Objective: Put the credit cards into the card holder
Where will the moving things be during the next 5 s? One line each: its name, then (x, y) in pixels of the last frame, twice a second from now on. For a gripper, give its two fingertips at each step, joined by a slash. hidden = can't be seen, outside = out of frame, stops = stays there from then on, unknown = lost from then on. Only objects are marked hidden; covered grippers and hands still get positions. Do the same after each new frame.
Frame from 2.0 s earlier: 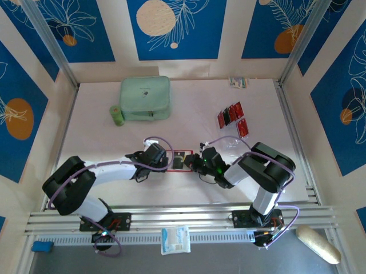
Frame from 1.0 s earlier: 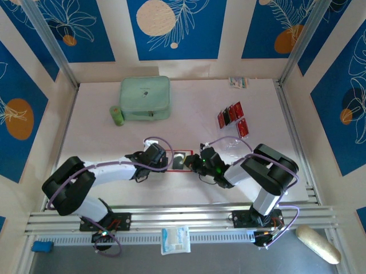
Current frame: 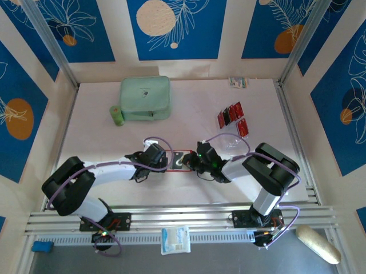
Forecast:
black credit card: (177, 160) (174, 160) (170, 160) (167, 160) (164, 160) (163, 160) (163, 160) (162, 160) (162, 160) (163, 160) (166, 159)
robot's left gripper: (142, 159)/(161, 161) (141, 159)/(161, 161) (135, 155)/(155, 155) (131, 162)/(151, 161) (131, 162)/(151, 161) (131, 162)/(151, 161) (132, 162)/(151, 161) (132, 162)/(151, 161) (130, 160)/(150, 159) (130, 152)/(150, 150) (141, 149)/(161, 148)
robot's right gripper: (183, 159)/(184, 159) (178, 159)/(178, 159) (177, 159)/(181, 160) (175, 158)/(177, 158) (168, 158)/(168, 158) (170, 157)/(171, 157) (170, 159)/(170, 159) (170, 159)/(171, 159) (175, 145)/(182, 146) (185, 147)/(193, 147) (199, 154)/(199, 154)

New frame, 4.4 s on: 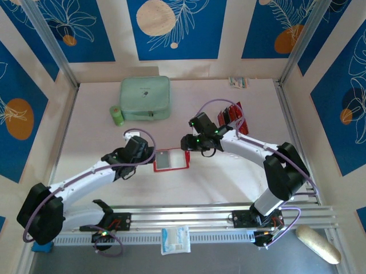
red card holder: (171, 160) (174, 159) (177, 159) stops
black credit card: (162, 160) (165, 159) (168, 159) (170, 159) (170, 159) (170, 159) (170, 159) (170, 159) hidden hidden hidden
robot's left gripper: (128, 153)/(149, 151) (139, 149)/(159, 147) (152, 149)/(171, 149) (157, 153)/(176, 153) (157, 154)/(176, 154) (157, 155)/(176, 156) (158, 155)/(177, 156) (159, 154)/(178, 155) (158, 158)/(177, 159) stops
robot's right gripper: (184, 146)/(193, 146) (196, 153)/(197, 153) (202, 153)/(206, 153) (190, 151)/(191, 151) (191, 150)/(192, 150) (190, 153)/(190, 153) (186, 154)/(186, 154) (184, 153)/(184, 153) (184, 153)/(185, 153) (183, 149)/(189, 152) (181, 150)/(187, 152)

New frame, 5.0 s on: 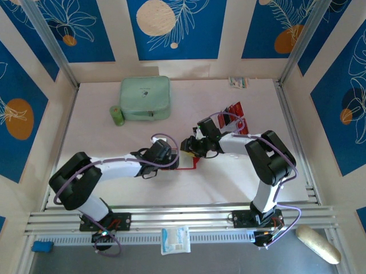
robot's left gripper: (156, 159)/(175, 160) (153, 155)/(172, 155) (147, 155)/(166, 155) (147, 159)/(167, 159) (147, 161)/(166, 163) stops
robot's right gripper: (181, 150)/(187, 152) (173, 147)/(179, 150) (165, 149)/(172, 152) (165, 149)/(172, 152) (167, 146)/(173, 149) (186, 124)/(202, 125) (212, 118)/(233, 120) (221, 120)/(227, 121) (220, 115)/(224, 115) stops

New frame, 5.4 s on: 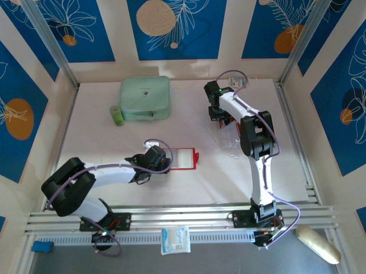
red credit card: (221, 120) (221, 120) (220, 120) (214, 118) (209, 117) (195, 137) (187, 147) (183, 152) (182, 153) stops
robot's left gripper: (146, 161)/(166, 163) (146, 161)/(166, 163) (146, 161)/(165, 163) (145, 161)/(165, 162) (147, 155)/(167, 157) (150, 155)/(169, 157) (149, 156)/(168, 158) (147, 157)/(166, 160) stops
robot's right gripper: (222, 119)/(224, 118) (222, 118)/(224, 118) (222, 118)/(223, 118) (219, 111)/(220, 111) (212, 110)/(212, 110) (195, 139)/(195, 140) (189, 147)/(190, 147) (186, 150)/(186, 150) (184, 151)/(184, 151) stops

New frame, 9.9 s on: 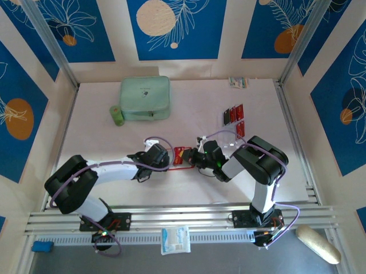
red credit card: (178, 156) (178, 157) (178, 157) (177, 158) (177, 158) (175, 157) (176, 157) (176, 157) (173, 158) stops
robot's left gripper: (144, 159)/(163, 160) (144, 159)/(163, 160) (144, 159)/(163, 160) (144, 159)/(163, 160) (144, 159)/(163, 160) (143, 159)/(162, 160) (138, 158)/(157, 158) stops
robot's right gripper: (181, 153)/(181, 154) (182, 156)/(182, 156) (180, 156)/(180, 156) (180, 156)/(180, 156) (179, 156)/(179, 156) (174, 154)/(177, 156) (177, 152)/(183, 154) (178, 154)/(181, 154) (172, 156)/(173, 156) (175, 154)/(176, 154) (177, 157)/(177, 157)

